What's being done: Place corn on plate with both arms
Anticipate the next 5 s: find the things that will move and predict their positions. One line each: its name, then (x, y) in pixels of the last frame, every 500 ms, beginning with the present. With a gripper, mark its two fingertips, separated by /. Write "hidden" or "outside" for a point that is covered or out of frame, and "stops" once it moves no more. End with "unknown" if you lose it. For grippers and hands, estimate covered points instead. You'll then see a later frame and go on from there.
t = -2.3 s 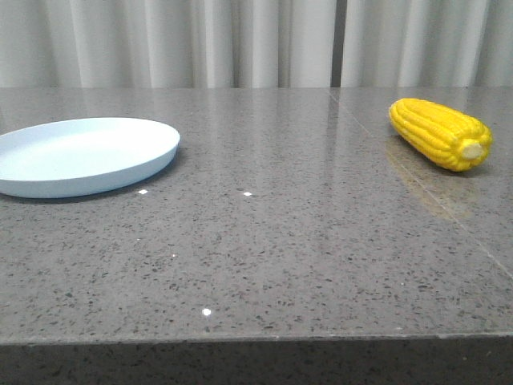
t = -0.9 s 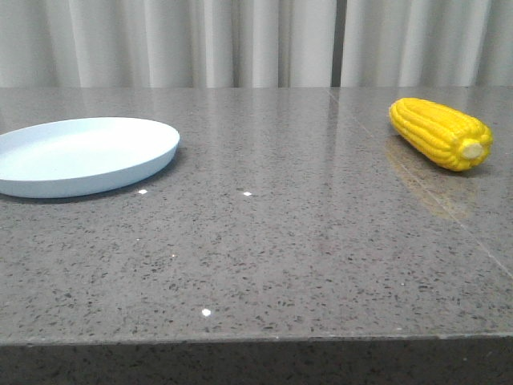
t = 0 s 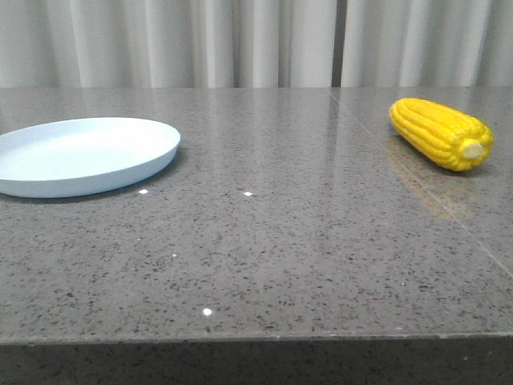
light blue plate: (79, 156) (79, 156) (79, 156) (79, 156) (82, 156) (125, 136) (212, 128) (234, 153) (236, 158) stops
robot's left gripper: outside outside outside outside outside/(13, 150) (31, 117)/(32, 116) (131, 103)/(132, 103) (141, 141)/(160, 134) outside/(13, 38) outside outside

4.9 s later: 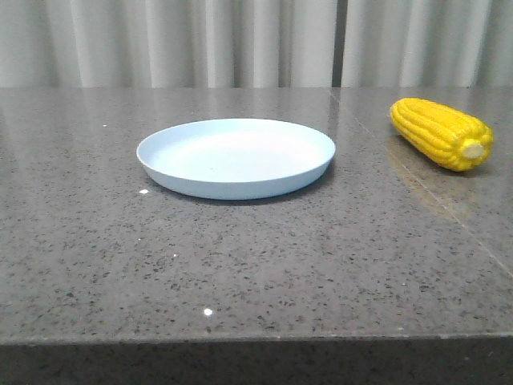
yellow corn cob: (441, 134) (441, 134) (441, 134) (441, 133) (441, 82) (342, 69) (268, 115) (267, 140) (271, 140) stops
robot's right gripper: outside outside (492, 37)/outside (403, 117)/(458, 125) (413, 117)/(449, 124) (323, 27)/(364, 38) (239, 118)/(282, 124) (231, 126)/(293, 134) (319, 6)/(339, 8) outside outside

